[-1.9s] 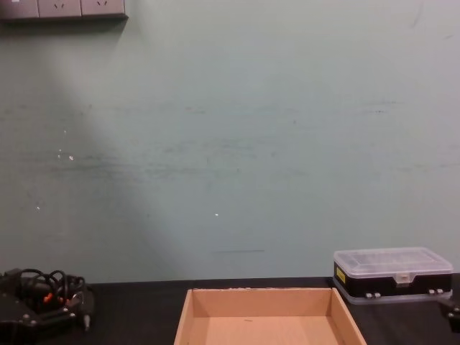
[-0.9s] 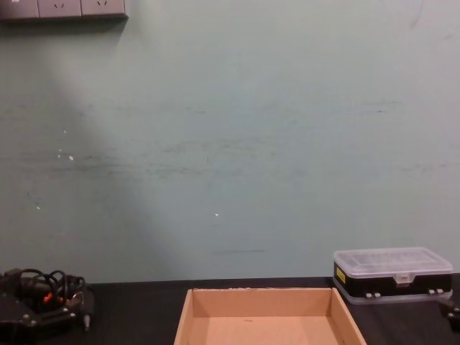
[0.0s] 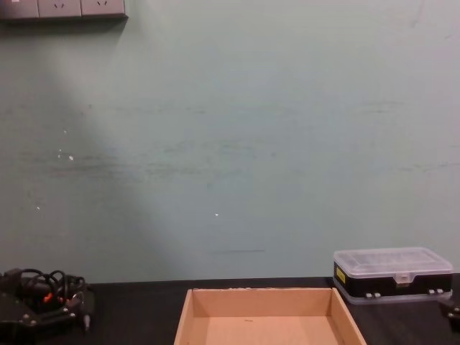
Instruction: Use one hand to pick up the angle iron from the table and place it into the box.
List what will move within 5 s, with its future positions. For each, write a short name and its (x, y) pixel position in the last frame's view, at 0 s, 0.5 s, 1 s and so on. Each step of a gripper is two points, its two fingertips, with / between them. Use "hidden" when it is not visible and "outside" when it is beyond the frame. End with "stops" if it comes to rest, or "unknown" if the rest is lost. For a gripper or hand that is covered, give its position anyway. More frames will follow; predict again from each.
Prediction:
robot's right gripper: (445, 308)/outside (444, 294)/outside (451, 279)/outside outside outside outside outside outside outside outside outside

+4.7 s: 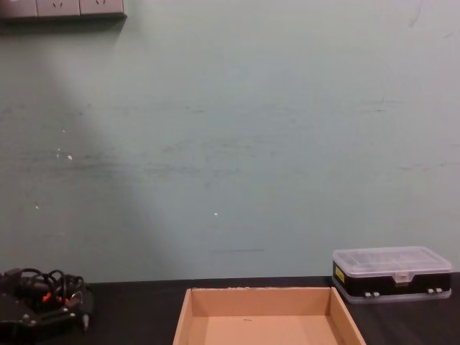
grey metal angle bracket: hidden hidden hidden (398, 316) (335, 275) (288, 285) (276, 308) (266, 327) stops
robot's right gripper: outside outside outside (377, 326)/(375, 302) (304, 267)/(313, 249) (248, 298)/(257, 279) (239, 316)/(248, 297) (237, 324)/(251, 295) (247, 296)/(272, 258) (298, 254)/(330, 220) (326, 284)/(350, 242)

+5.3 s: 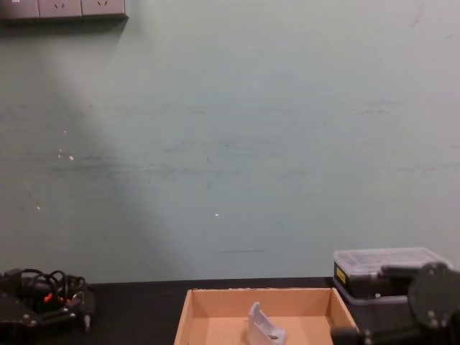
grey metal angle bracket: hidden hidden hidden hidden hidden hidden hidden (305, 344) (309, 313) (305, 321) (298, 340)
robot's right gripper: (336, 340)/(353, 287) outside outside outside outside outside outside outside (282, 295)/(294, 273) (275, 323)/(286, 302) (277, 344)/(293, 315)

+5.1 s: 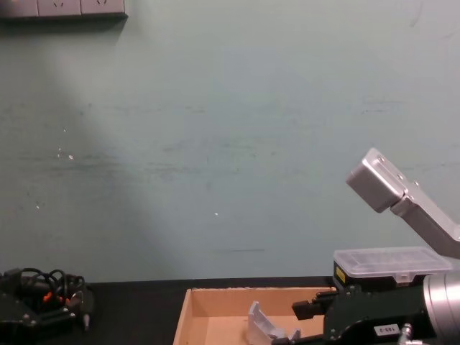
robot's right gripper: outside/(295, 314) (279, 314)/(304, 271) (291, 309)/(297, 253) outside outside outside outside outside outside outside outside

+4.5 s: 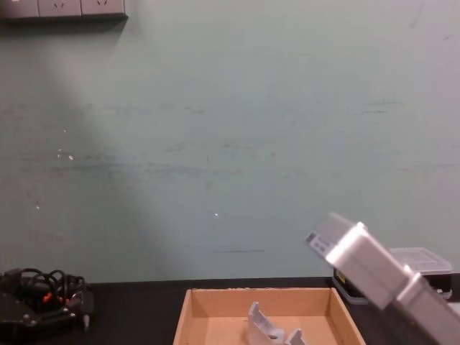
grey metal angle bracket: hidden hidden hidden (225, 312) (222, 331) hidden (253, 344) stops
robot's right gripper: outside outside (227, 298)/(238, 276) (216, 310)/(231, 289) (213, 328)/(229, 307) (215, 337)/(239, 306) (222, 300)/(261, 259) (304, 250)/(350, 219) (395, 264)/(450, 239) (410, 285)/outside (407, 282)/outside

